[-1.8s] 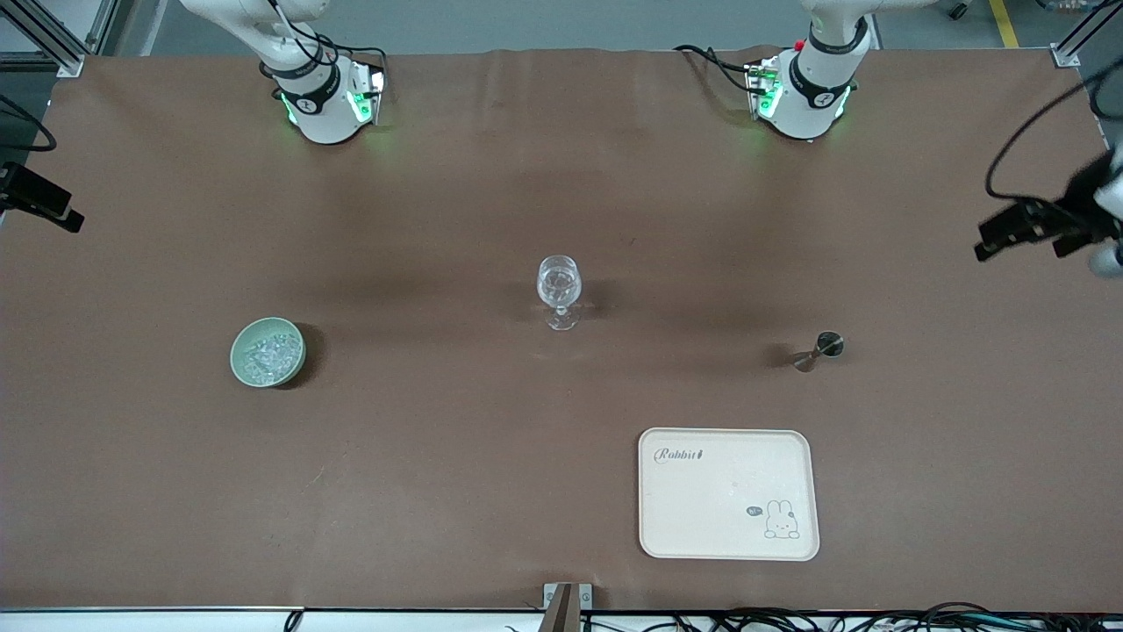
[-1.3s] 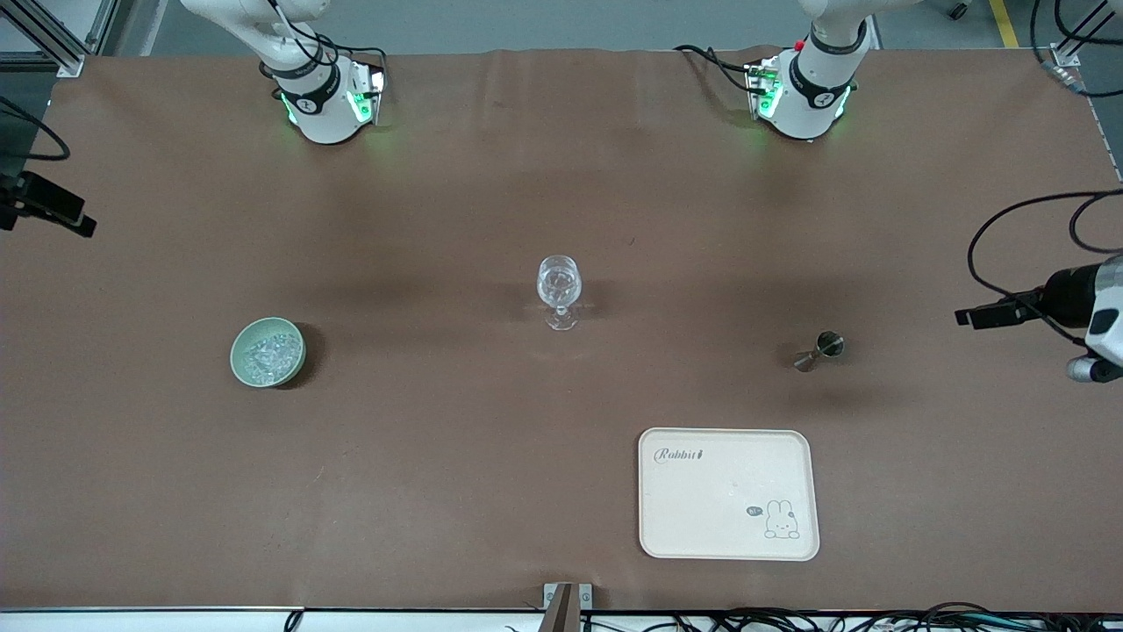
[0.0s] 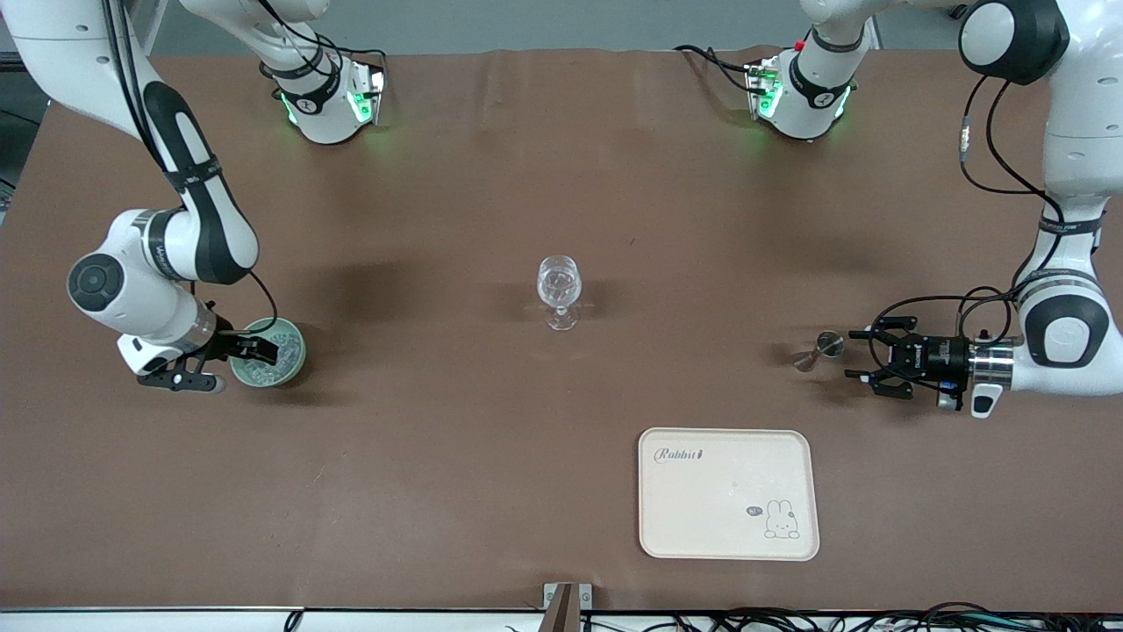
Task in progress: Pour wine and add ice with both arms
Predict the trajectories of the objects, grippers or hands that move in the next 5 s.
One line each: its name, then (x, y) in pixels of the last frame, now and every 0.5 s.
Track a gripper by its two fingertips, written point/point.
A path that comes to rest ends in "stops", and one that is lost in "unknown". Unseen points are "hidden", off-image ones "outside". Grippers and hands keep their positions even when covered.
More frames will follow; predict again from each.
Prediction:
steel jigger: (819, 351) (819, 351) (819, 351) (819, 351) (819, 351) (819, 351) (788, 350) (728, 345) (638, 321) (590, 288) (577, 269)
clear ice cube: (275, 348) (275, 348) (275, 348) (275, 348) (275, 348) (275, 348) (275, 348) (247, 353) (172, 339) (91, 277) (50, 225)
robot's left gripper: (846, 372)/(849, 336) (820, 370)/(825, 336) (813, 367)/(816, 340) (806, 363)/(809, 343) (803, 359)/(805, 344) (804, 358)/(805, 348) (777, 354)/(779, 344) (719, 353)/(722, 341) (617, 337)/(621, 325) (590, 305)/(594, 293) (591, 290)/(595, 279)
robot's right gripper: (224, 357)/(270, 361) (246, 355)/(274, 357) (251, 353)/(274, 355) (253, 352)/(274, 354) (255, 352)/(273, 353) (258, 352)/(271, 353) (262, 349)/(272, 351) (242, 355)/(253, 356) (154, 353)/(168, 355) (60, 274)/(77, 277) (16, 231)/(34, 233)

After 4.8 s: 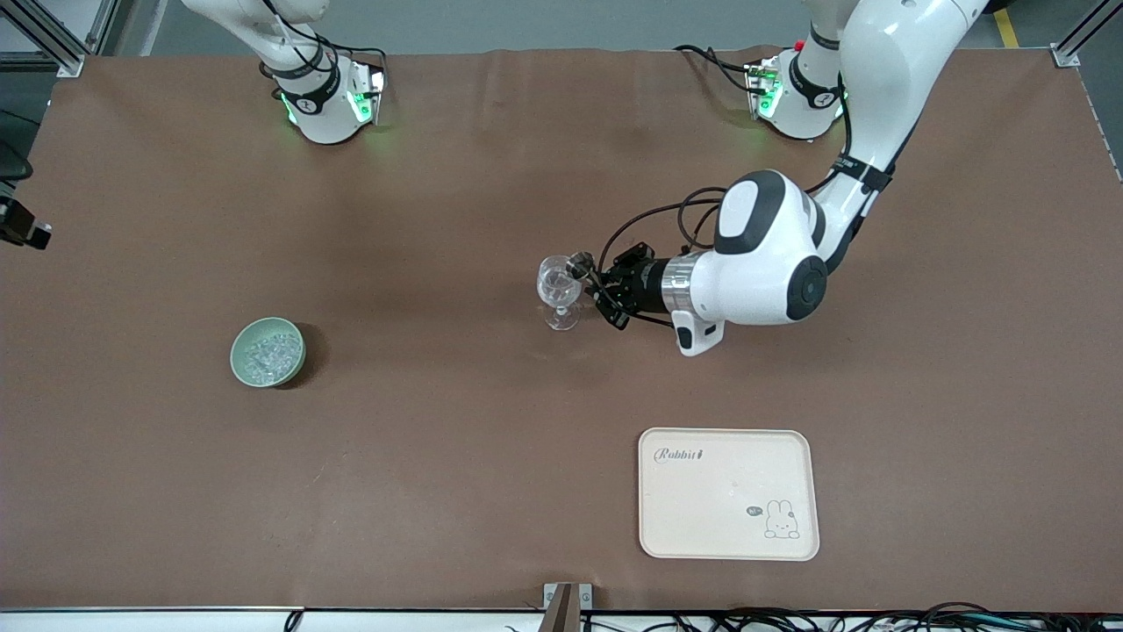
steel jigger: (579, 270) (573, 267) (566, 267) (566, 267) (566, 268) (591, 292) (649, 344) (751, 430) (768, 456) (767, 463) (774, 467)
clear ice cube: (49, 230) (51, 219) (53, 221) (54, 222) (56, 223) (68, 224) (141, 221) (365, 214) (530, 235) (574, 261) (574, 277)
robot's left gripper: (588, 290)/(593, 279) (590, 289)/(595, 279) (583, 288)/(588, 277) (588, 290)/(592, 280) (587, 290)/(592, 279) (585, 293)/(588, 281) (651, 356)/(651, 343) (741, 438)/(738, 425) (761, 471)/(756, 459) (756, 477)/(751, 466) (768, 486)/(758, 464)
robot's right gripper: (25, 240)/(43, 242) (28, 232)/(46, 234) (28, 233)/(46, 235) (33, 237)/(51, 240) (32, 235)/(50, 237) (32, 235)/(50, 237) (110, 235)/(127, 237) (344, 225)/(359, 229) (507, 247)/(520, 252) (540, 263)/(552, 267) (541, 277)/(553, 281)

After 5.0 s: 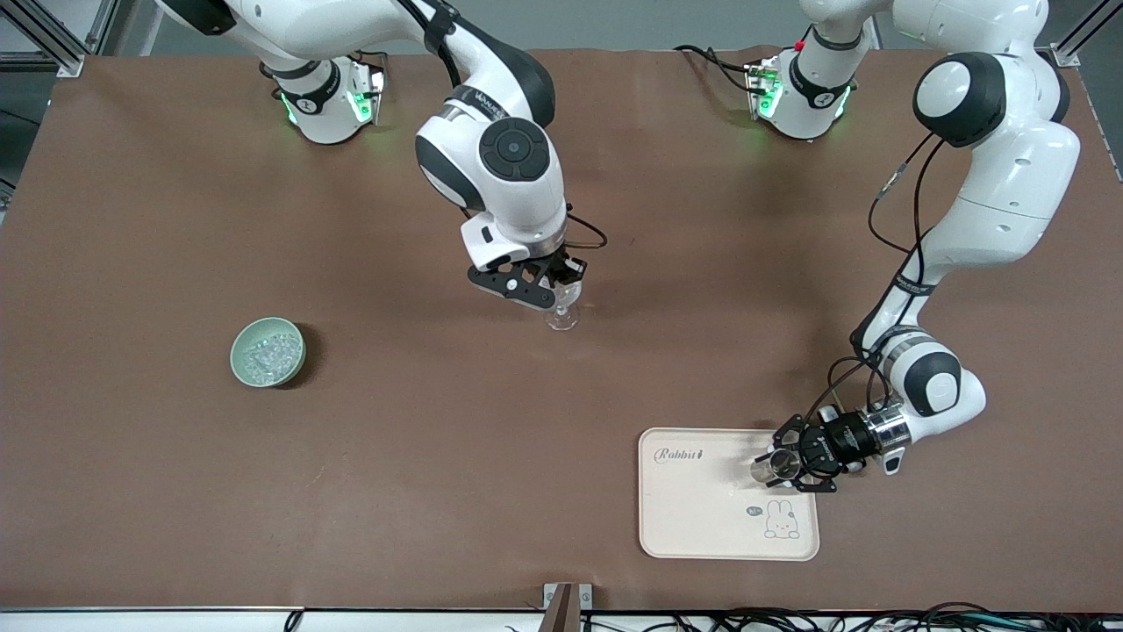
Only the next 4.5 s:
robot's left gripper: (768, 486)/(758, 464) (809, 500)/(786, 451) (885, 444)/(881, 394) (916, 404)/(955, 371) (951, 359)/(1017, 345) (929, 264)/(1003, 259) (914, 223)/(987, 221) (920, 220)/(993, 217) (924, 203)/(998, 201) (922, 203)/(998, 200)
robot's right gripper: (541, 277)/(553, 281) (542, 277)/(554, 281) (545, 273)/(557, 277) (543, 272)/(558, 277) (525, 265)/(575, 282) (425, 301)/(481, 327) (208, 291)/(273, 321) (29, 269)/(104, 291) outside/(48, 263) outside/(45, 261)

